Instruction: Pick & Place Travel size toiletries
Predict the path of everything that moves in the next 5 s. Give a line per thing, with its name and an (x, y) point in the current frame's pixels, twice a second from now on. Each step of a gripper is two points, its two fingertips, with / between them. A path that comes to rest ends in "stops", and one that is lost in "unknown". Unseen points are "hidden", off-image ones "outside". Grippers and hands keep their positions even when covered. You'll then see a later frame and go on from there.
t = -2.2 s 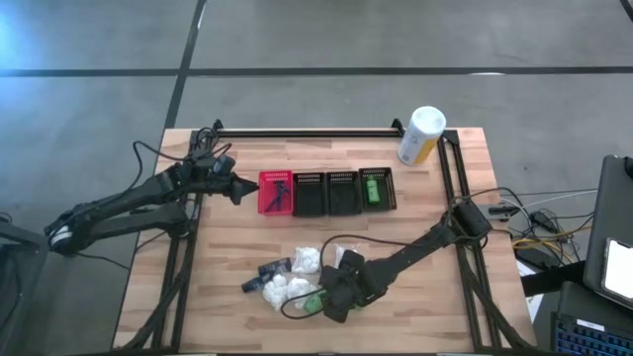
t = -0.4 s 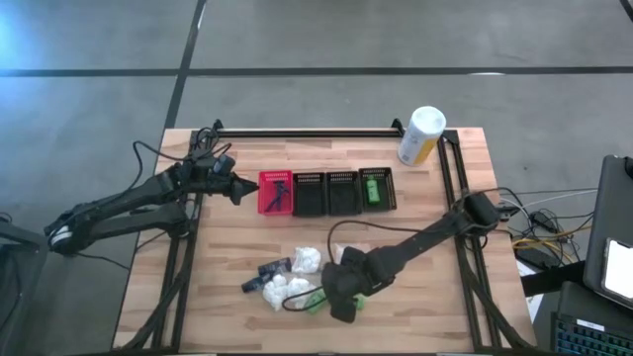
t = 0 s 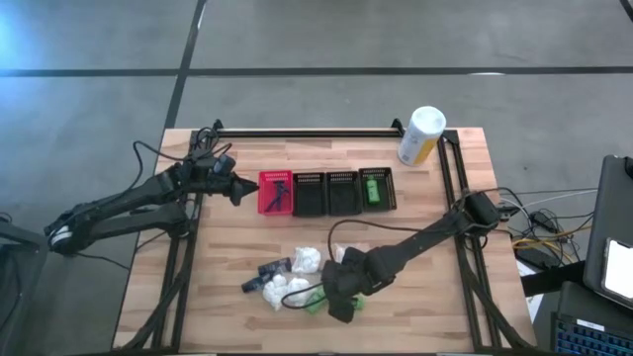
small green bottle: (346, 302) (346, 302) (346, 302) (346, 302) (346, 302) (346, 302) (346, 302) (345, 302) (344, 300) (342, 298) (344, 288)
robot's right gripper: (332, 300)/(339, 276) (337, 303)/(341, 278) (352, 310)/(353, 284) (350, 311)/(352, 286) (352, 319)/(354, 294) (353, 318)/(356, 293) (353, 316)/(354, 291) (352, 311)/(354, 287) (351, 311)/(353, 287) (350, 305)/(352, 291) (350, 305)/(351, 294)

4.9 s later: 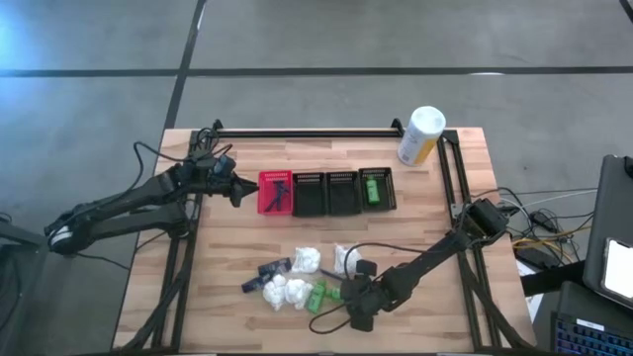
small green bottle: (341, 296) (356, 255) (370, 215) (375, 195) hidden hidden hidden hidden (383, 194) stops
robot's right gripper: (350, 304)/(351, 294) (357, 305)/(361, 296) (372, 234)/(382, 234) (373, 202)/(383, 202) (372, 201)/(382, 200) (377, 202)/(388, 200) (366, 200)/(385, 197) (353, 214)/(373, 209) (350, 241)/(368, 239) (344, 263)/(364, 262) (329, 285)/(350, 284)

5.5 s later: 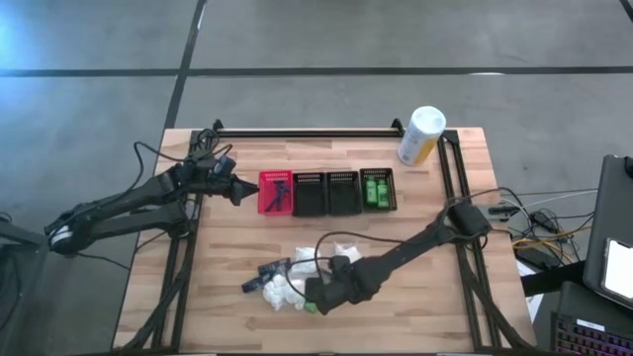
small green bottle: (316, 298) (316, 298) hidden (320, 302) (324, 306) hidden hidden (376, 191) stops
robot's right gripper: (318, 294)/(339, 294) (313, 295)/(332, 298) (312, 293)/(331, 298) (318, 299)/(332, 302) (323, 301)/(332, 301) (337, 262)/(346, 263) (365, 207)/(374, 207) (370, 188)/(378, 187) (371, 190)/(379, 189) (368, 190)/(380, 189) (362, 189)/(377, 187)

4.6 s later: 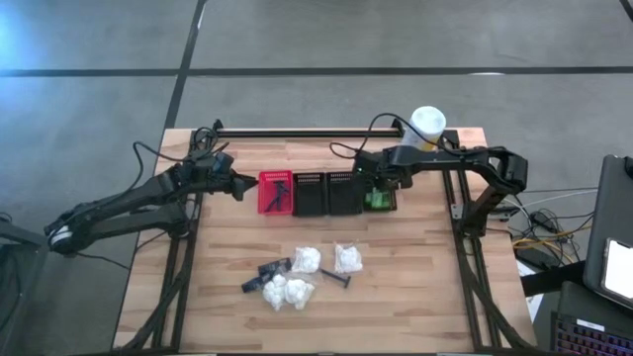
robot's right gripper: (367, 189)/(380, 188) (361, 190)/(376, 188) (356, 202)/(373, 200) (348, 221)/(364, 219) (327, 240)/(336, 234) (324, 254)/(332, 248) (328, 280)/(333, 271) (334, 286)/(336, 275) (335, 283)/(341, 270) (339, 254)/(352, 249) (335, 250)/(348, 243)

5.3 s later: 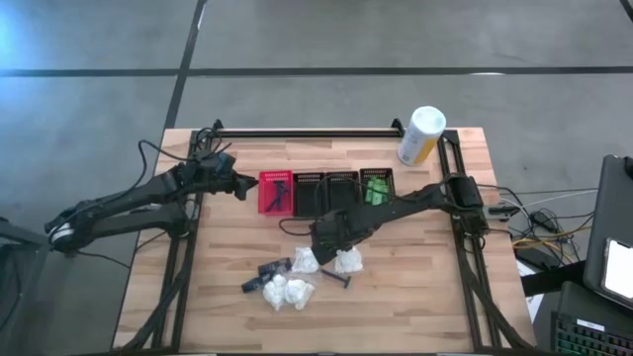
clear packet with white contents: (347, 259) (347, 259) (350, 257) (345, 244) (340, 230) (335, 217) (345, 204) hidden hidden hidden hidden
robot's right gripper: (330, 252)/(342, 244) (335, 252)/(341, 249) (337, 250)/(337, 249) (326, 234)/(327, 234) (330, 218)/(330, 218) (327, 206)/(327, 206) (324, 185)/(324, 185) (339, 180)/(339, 180) (332, 184)/(332, 183) (334, 188)/(333, 188) (335, 194)/(334, 190)

